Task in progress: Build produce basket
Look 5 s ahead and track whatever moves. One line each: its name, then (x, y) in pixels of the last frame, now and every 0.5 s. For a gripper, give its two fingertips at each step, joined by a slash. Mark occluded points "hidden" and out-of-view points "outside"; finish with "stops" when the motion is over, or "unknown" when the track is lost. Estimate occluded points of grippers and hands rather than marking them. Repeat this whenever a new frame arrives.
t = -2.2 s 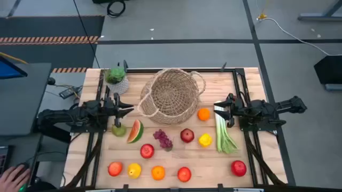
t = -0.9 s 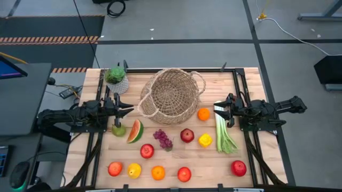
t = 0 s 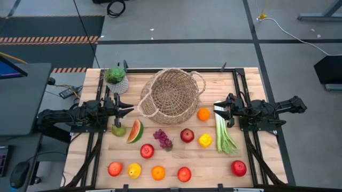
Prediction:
robot's left gripper: (134, 106)/(134, 109) (134, 106)/(134, 109) (134, 106)/(134, 109) (134, 106)/(134, 109) (134, 106)/(134, 109) (134, 106)/(134, 109) (134, 106)/(134, 109) (131, 102)/(131, 106) (134, 101)/(135, 108) (134, 97)/(135, 104) (136, 97)/(138, 104)
robot's right gripper: (213, 110)/(213, 104) (213, 110)/(213, 104) (213, 110)/(213, 104) (213, 110)/(213, 104) (213, 110)/(213, 104) (213, 110)/(213, 104) (213, 110)/(213, 104) (214, 108)/(214, 102) (217, 104)/(217, 98) (224, 92)/(228, 87) (234, 98)/(241, 91)

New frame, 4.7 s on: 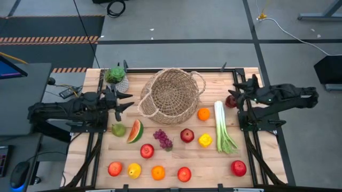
dark red apple: (231, 101) (231, 101) (231, 101) (231, 101) (231, 101) (231, 101) (231, 101) (231, 101) (231, 102) (229, 100) (227, 85)
robot's left gripper: (134, 96)/(135, 102) (138, 99)/(140, 106) (140, 105)/(141, 111) (140, 108)/(140, 114) stops
robot's right gripper: (228, 91)/(233, 85) (234, 100)/(243, 94) (235, 99)/(244, 95) (230, 101)/(242, 97) (227, 102)/(239, 98) (228, 101)/(240, 98) (226, 101)/(238, 99) (227, 103)/(237, 100) (227, 103)/(236, 100) (224, 100)/(232, 97) (225, 87)/(234, 83)

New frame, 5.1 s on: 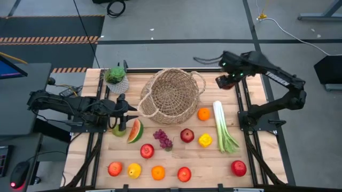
dark red apple: (227, 82) (218, 66) (190, 81) (175, 89) (172, 89) (170, 87) (165, 83) stops
robot's right gripper: (223, 83)/(232, 79) (218, 68)/(226, 63) (191, 81)/(196, 72) (174, 96)/(179, 86) (173, 92)/(181, 79) (184, 116)/(189, 101) (189, 132)/(192, 118) (191, 138)/(194, 125) (187, 139)/(190, 127) (187, 138)/(188, 129) (187, 138)/(188, 130)

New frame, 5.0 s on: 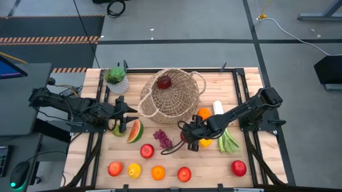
red apple: (187, 135) (186, 135) (186, 136) (184, 136) (179, 123) (175, 95) (175, 98) (176, 101) (176, 103) hidden (181, 106)
robot's right gripper: (187, 138)/(188, 130) (186, 137)/(187, 132) (187, 136)/(187, 135) (185, 137)/(185, 136) (179, 124)/(179, 124) (177, 94)/(177, 94) (174, 97)/(174, 97) (176, 101)/(176, 99) (172, 102)/(173, 97) (167, 119)/(167, 111) (170, 149)/(169, 142)

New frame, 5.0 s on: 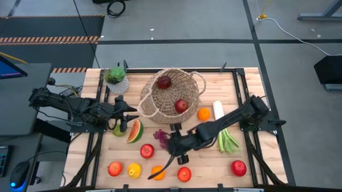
purple grape bunch: (163, 140) (163, 140) (163, 140) (163, 140) (163, 140) (163, 140) (163, 140) (164, 140) (168, 140) (172, 124) (176, 108)
robot's right gripper: (170, 149)/(169, 142) (174, 152)/(171, 146) (171, 149)/(170, 147) (170, 147)/(170, 146) (172, 147)/(171, 146) (172, 149)/(169, 145) (173, 149)/(171, 146) (173, 146)/(173, 146) (175, 144)/(175, 144) (176, 128)/(176, 128) (180, 101)/(180, 101)

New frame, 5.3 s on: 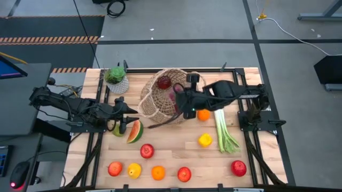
purple grape bunch: (178, 98) hidden (166, 103) stops
robot's left gripper: (139, 113)/(140, 118) (139, 113)/(140, 118) (139, 113)/(139, 119) (139, 113)/(139, 119) (139, 112)/(140, 118) (142, 114)/(142, 120) (150, 137)/(148, 143) (146, 147)/(143, 153) (145, 149)/(143, 155) (145, 142)/(145, 148) (148, 148)/(147, 154)
robot's right gripper: (180, 92)/(180, 92) (178, 91)/(178, 91) (171, 90)/(171, 88) (171, 104)/(172, 95) (179, 125)/(180, 115) (199, 144)/(201, 133) (212, 153)/(215, 143) (214, 160)/(217, 150) (210, 161)/(212, 151) stops

